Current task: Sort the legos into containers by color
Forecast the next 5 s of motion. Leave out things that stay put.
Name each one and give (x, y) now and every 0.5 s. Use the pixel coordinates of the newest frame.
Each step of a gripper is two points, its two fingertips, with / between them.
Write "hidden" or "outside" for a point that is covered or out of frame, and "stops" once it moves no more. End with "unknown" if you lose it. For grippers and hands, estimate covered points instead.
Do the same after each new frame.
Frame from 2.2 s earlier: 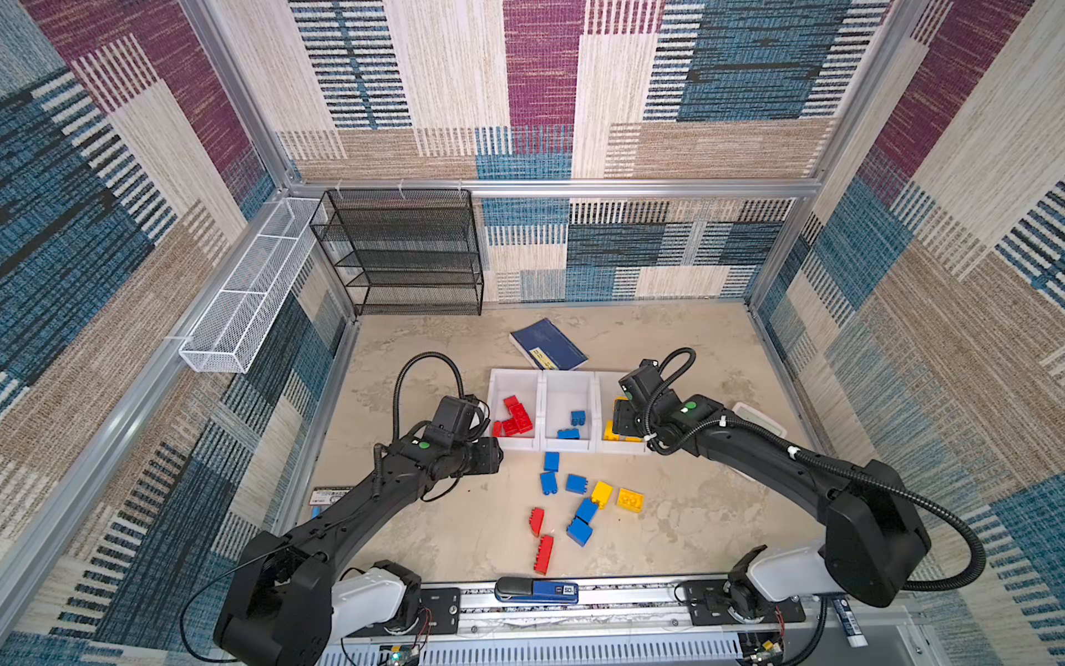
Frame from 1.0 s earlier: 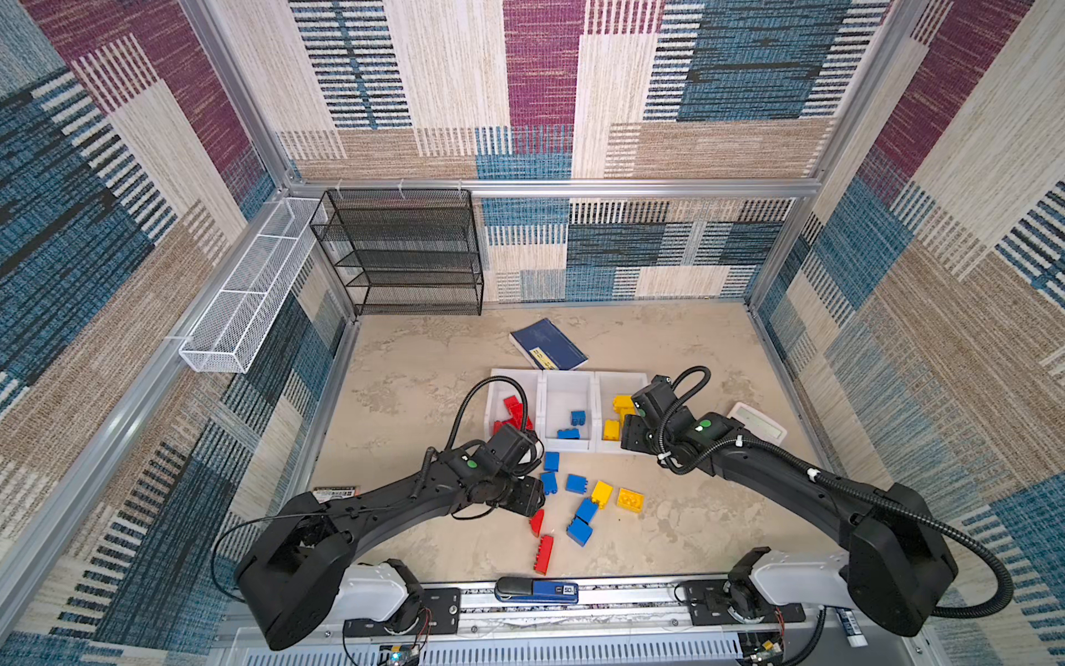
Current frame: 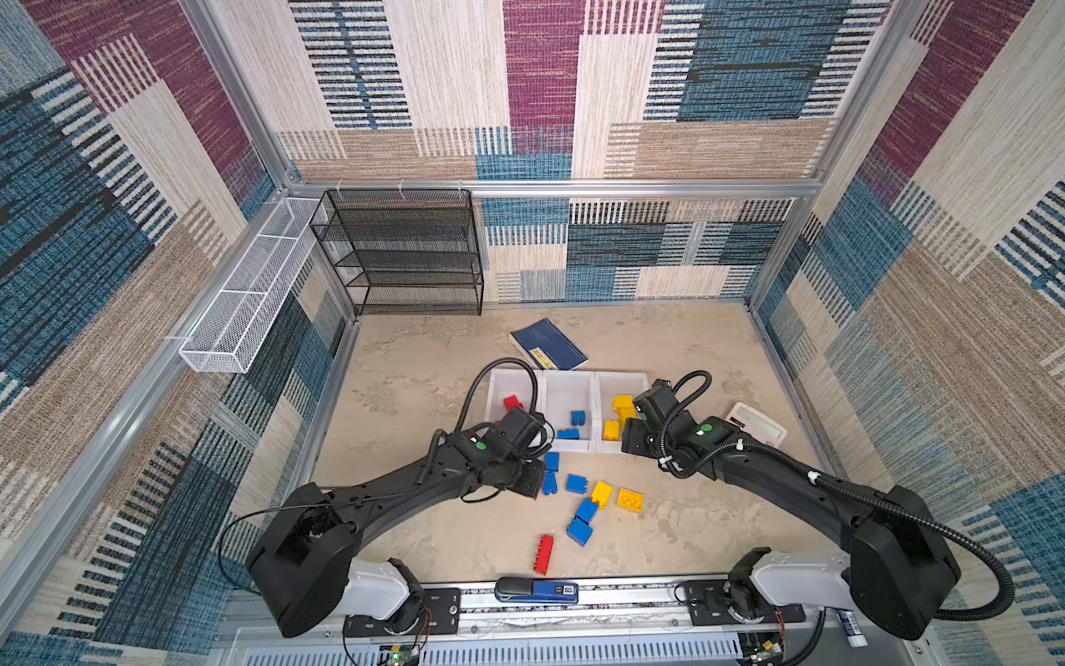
robot's left gripper: (531, 477)/(540, 481) (508, 404)/(518, 405) (500, 399)/(521, 400) (486, 405)/(508, 406) (468, 435)/(491, 435) (461, 444)/(486, 443) (461, 449)/(485, 447) (460, 449)/(485, 447) (463, 458)/(487, 454) (466, 465)/(490, 461) (495, 486)/(519, 490)
robot's right gripper: (623, 435)/(653, 440) (625, 434)/(654, 440) (623, 436)/(653, 442) (621, 441)/(649, 446) (584, 455)/(612, 454) (542, 476)/(567, 470) (540, 487)/(558, 482) (541, 479)/(554, 475) (561, 424)/(574, 422) (555, 417)/(581, 411) (581, 430)/(609, 427)

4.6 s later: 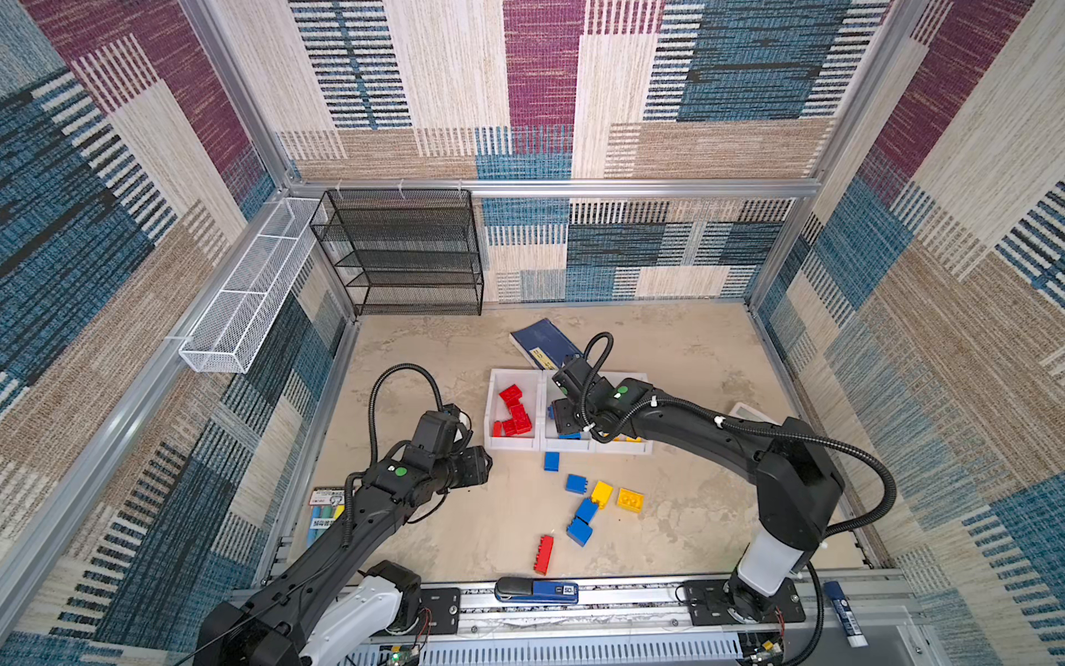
long red lego brick: (544, 553) (544, 553) (544, 553) (542, 553) (533, 504) (514, 411) stops
robot's left gripper: (468, 466)/(491, 462) (504, 495)/(527, 501) (536, 528)/(557, 543) (543, 538)/(555, 547) (542, 499)/(551, 504) (503, 398)/(513, 398) (495, 386)/(515, 389) (480, 406)/(502, 409) (466, 431)/(490, 432) stops
robot's right gripper: (557, 415)/(584, 410) (588, 431)/(617, 430) (605, 433)/(634, 435) (607, 436)/(634, 439) (607, 436)/(632, 439) (608, 434)/(632, 437) (610, 436)/(636, 439) (613, 442)/(639, 445) (609, 465)/(635, 468) (621, 485)/(649, 490) (617, 494)/(640, 497)

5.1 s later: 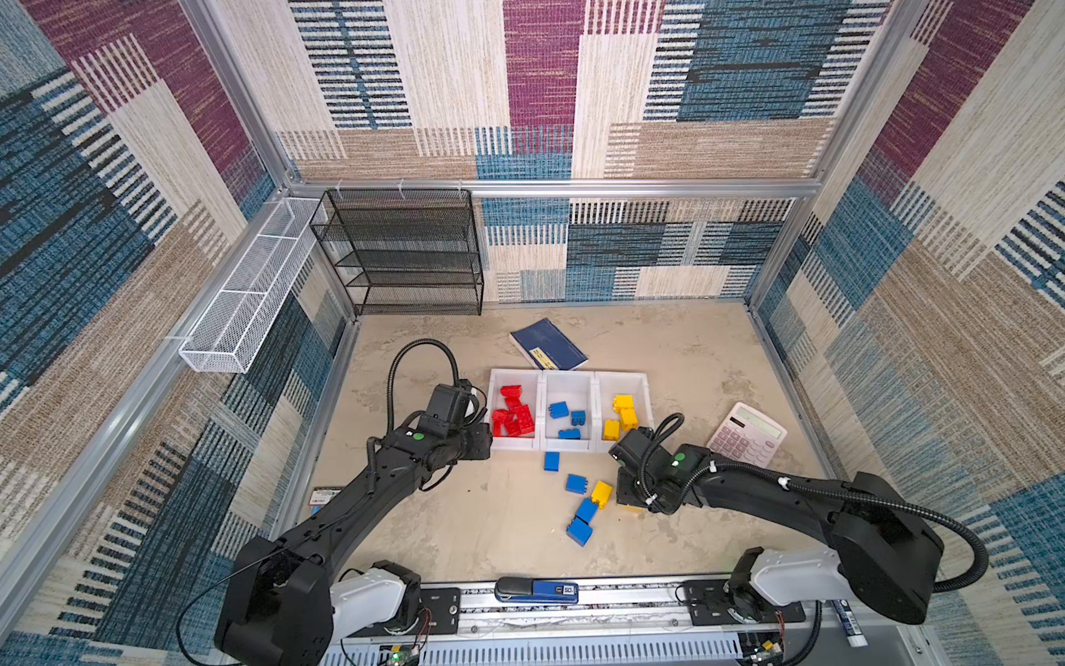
wide yellow lego brick: (631, 500) hidden hidden (611, 415) stops
robot's left gripper: (468, 439)/(491, 438) (470, 441)/(493, 441) (471, 448)/(494, 446) (472, 449)/(495, 447) (485, 452)/(508, 452) (528, 461)/(550, 467) (537, 460)/(561, 467) (543, 462)/(562, 467) (546, 464)/(559, 468) (539, 468)/(553, 472) (508, 413)/(521, 414)
robot's right gripper: (618, 492)/(639, 495) (620, 413)/(640, 416) (612, 401)/(642, 403) (616, 407)/(646, 410) (619, 414)/(650, 417) (624, 419)/(654, 424) (628, 426)/(659, 432) (629, 430)/(661, 436) stops

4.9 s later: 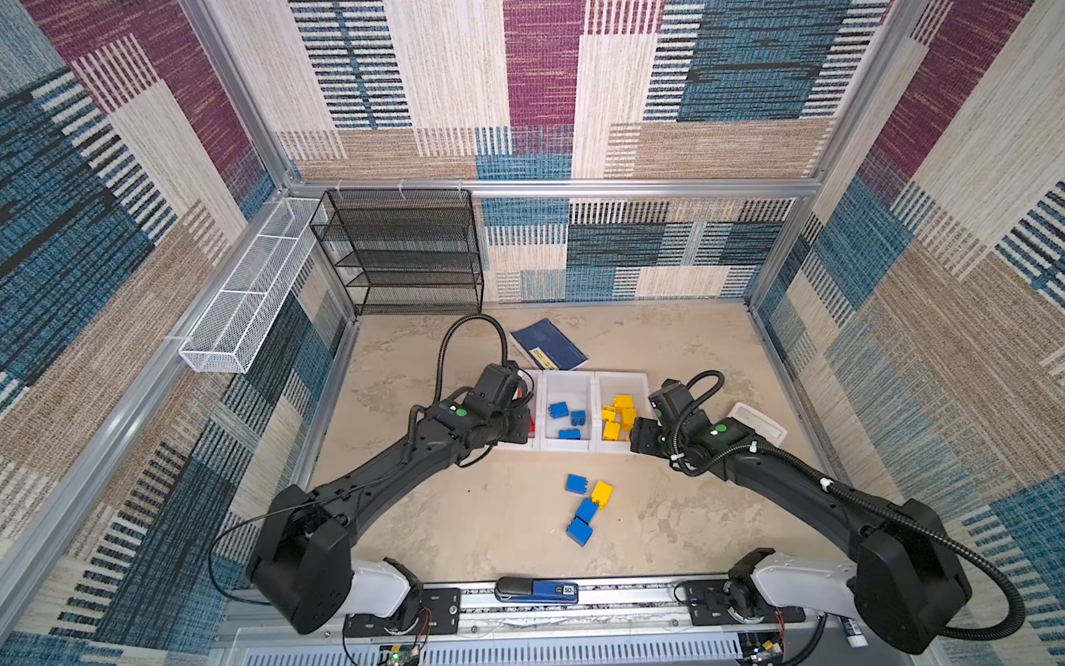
small yellow lego brick: (601, 493) (601, 493) (601, 493) (601, 493) (601, 493) (601, 493) (602, 498) (607, 507) (607, 509) (615, 481) (628, 427)
robot's left gripper: (515, 422)/(528, 423) (509, 407)/(521, 408) (550, 406)/(562, 408) (545, 402)/(568, 406) (502, 420)/(526, 423) (484, 438)/(508, 440) (484, 445)/(508, 446) (484, 446)/(507, 447) (483, 448)/(507, 449) (482, 448)/(506, 449) (484, 457)/(508, 457)
robot's right gripper: (630, 435)/(662, 441) (633, 434)/(664, 440) (631, 435)/(662, 442) (631, 435)/(662, 442) (613, 457)/(642, 460) (600, 478)/(630, 482) (596, 490)/(618, 493) (598, 491)/(622, 494) (596, 502)/(619, 504) (598, 465)/(616, 467) (618, 405)/(636, 407)

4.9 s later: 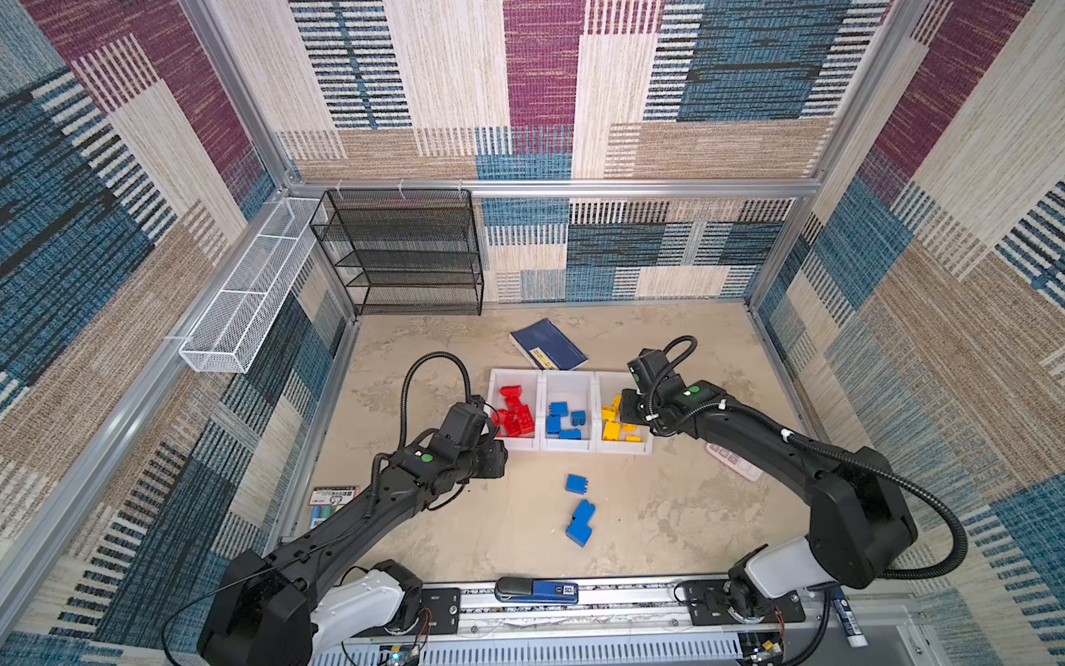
blue lego brick: (576, 483) (576, 483) (576, 483) (576, 483) hidden hidden hidden hidden (567, 423) stops
robot's left gripper: (483, 455)/(506, 455) (486, 460)/(510, 460) (505, 466)/(528, 468) (558, 472)/(582, 481) (571, 478)/(594, 489) (574, 478)/(590, 487) (577, 423)/(593, 431) (565, 409)/(589, 419) (538, 405)/(569, 416) (496, 431)/(528, 437) (479, 437)/(512, 440)
robot's right gripper: (620, 407)/(637, 409) (618, 402)/(649, 405) (623, 411)/(655, 415) (632, 421)/(665, 426) (635, 422)/(668, 428) (637, 426)/(670, 432) (641, 425)/(674, 432) (642, 425)/(676, 433) (641, 431)/(674, 438) (632, 445)/(662, 451) (584, 493)/(616, 494)

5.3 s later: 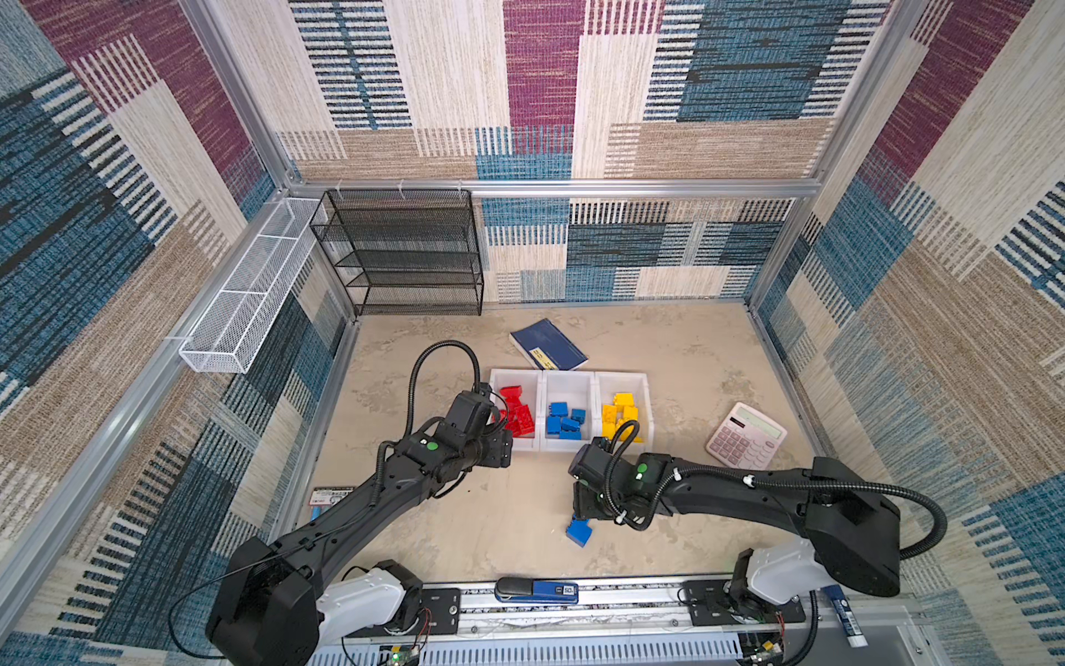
robot's left gripper: (478, 439)/(511, 443) (478, 444)/(511, 447) (478, 444)/(511, 447) (483, 451)/(515, 453) (486, 453)/(518, 455) (519, 478)/(550, 490) (564, 510)/(593, 530) (567, 532)/(596, 553) (568, 531)/(590, 548) (570, 505)/(590, 518) (550, 403)/(571, 410)
robot's right gripper: (575, 506)/(603, 506) (574, 512)/(588, 512) (577, 422)/(591, 423) (562, 402)/(594, 401) (581, 408)/(615, 410) (612, 428)/(647, 434) (621, 437)/(656, 445) (628, 432)/(664, 439) (632, 438)/(667, 444) (637, 440)/(673, 448) (640, 434)/(675, 442)

